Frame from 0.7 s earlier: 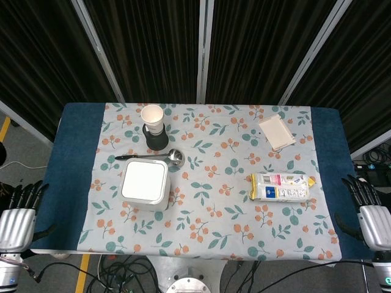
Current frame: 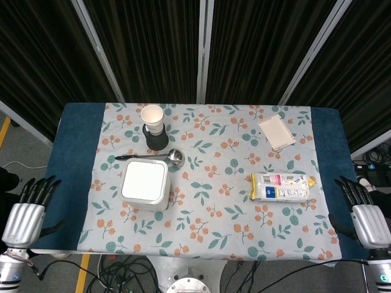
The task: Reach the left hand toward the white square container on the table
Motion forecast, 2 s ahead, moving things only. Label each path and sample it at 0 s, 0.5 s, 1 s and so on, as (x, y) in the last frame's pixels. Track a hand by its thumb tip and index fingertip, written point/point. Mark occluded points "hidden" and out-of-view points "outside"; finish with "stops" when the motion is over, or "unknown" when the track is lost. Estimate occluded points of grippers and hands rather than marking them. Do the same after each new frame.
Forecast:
left robot hand: (65, 222)/(61, 180) (111, 220)/(128, 187) (121, 217)/(143, 186) (123, 214)/(144, 182) (72, 205)/(72, 170)

